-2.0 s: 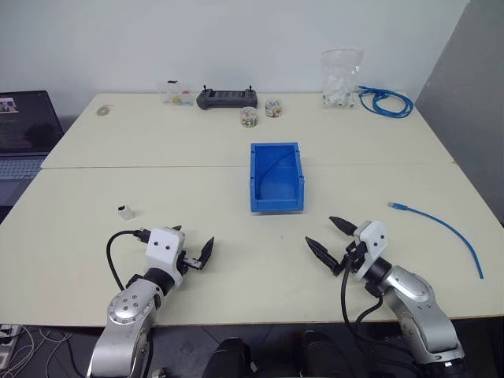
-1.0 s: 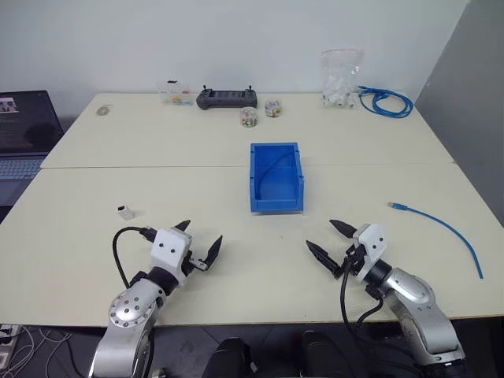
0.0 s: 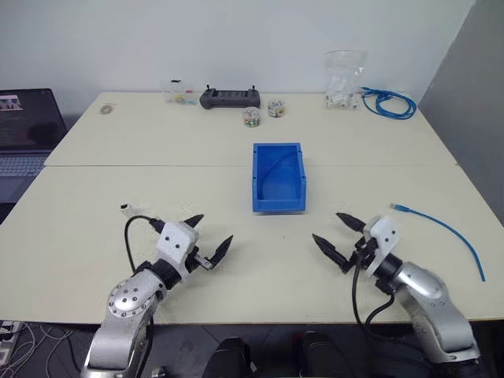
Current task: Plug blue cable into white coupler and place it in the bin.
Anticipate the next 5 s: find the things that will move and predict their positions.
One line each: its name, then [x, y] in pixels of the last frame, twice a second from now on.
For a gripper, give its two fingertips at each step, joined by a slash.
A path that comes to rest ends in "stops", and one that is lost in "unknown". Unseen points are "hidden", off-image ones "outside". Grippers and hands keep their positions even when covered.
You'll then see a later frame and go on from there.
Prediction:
short blue ethernet cable: [447, 226] [447, 226] [447, 226] [448, 233] [408, 239] [339, 249] [296, 251] [296, 251] [296, 251] [305, 247] [344, 214]
left gripper: [204, 214]/[233, 235] [258, 206]/[280, 238] [273, 210]/[291, 246] [277, 206]/[295, 242] [254, 221]/[270, 258] [209, 241]/[224, 276] [197, 236]/[210, 272] [225, 230]/[235, 262] [238, 240]/[240, 258] [249, 243]/[251, 253] [269, 229]/[271, 235]
right gripper: [336, 213]/[312, 234] [418, 199]/[395, 220] [438, 214]/[419, 223] [431, 221]/[427, 225] [392, 225]/[390, 230] [318, 236]/[316, 243] [272, 237]/[270, 248] [284, 240]/[281, 265] [290, 241]/[286, 267] [294, 252]/[290, 280] [298, 242]/[293, 266]

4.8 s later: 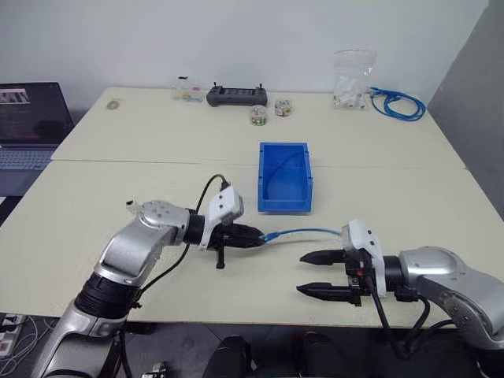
short blue ethernet cable: [328, 232] [367, 187] [372, 178] [374, 172] [367, 176] [363, 176] [349, 176] [347, 177] [345, 178] [344, 178] [359, 187]
small white coupler: [128, 211] hidden hidden hidden [128, 211] [128, 211] [128, 211] [128, 211] [128, 211] [131, 208] [204, 223]
left gripper: [264, 235]/[265, 241] [278, 220]/[280, 225] [280, 220]/[283, 225] [280, 220]/[283, 225] [272, 221]/[277, 233] [232, 242]/[246, 271] [99, 235]/[149, 235] [106, 222]/[151, 222] [113, 208]/[154, 208] [124, 206]/[146, 205] [200, 220]/[214, 228]
right gripper: [299, 259]/[296, 287] [297, 217]/[289, 235] [290, 212]/[285, 223] [283, 209]/[281, 213] [281, 213]/[279, 218] [281, 213]/[279, 219] [275, 213]/[272, 218] [273, 214]/[271, 219] [272, 215]/[270, 220] [272, 215]/[269, 220] [287, 222]/[285, 227]

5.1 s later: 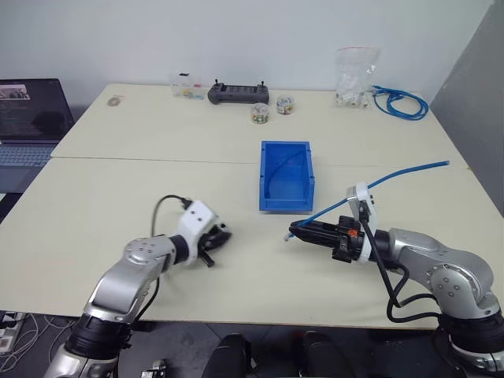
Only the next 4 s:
short blue ethernet cable: [363, 190] [355, 192] [324, 199] [313, 202] [302, 205] [292, 211] [306, 195] [311, 160] [259, 143]
small white coupler: [221, 227] [263, 245] [272, 248] [272, 248] [272, 248] [271, 249] [275, 240] [279, 211] [272, 195]
left gripper: [219, 223]/[232, 234] [263, 240]/[270, 256] [273, 243]/[279, 261] [273, 243]/[280, 261] [273, 243]/[280, 261] [273, 244]/[279, 262] [264, 244]/[270, 265] [248, 217]/[259, 245] [241, 202]/[255, 234]
right gripper: [291, 224]/[289, 229] [288, 228]/[286, 235] [276, 235]/[276, 243] [272, 237]/[272, 245] [270, 240]/[270, 248] [268, 243]/[268, 250] [274, 228]/[273, 235] [279, 191]/[276, 200] [269, 162]/[264, 176]

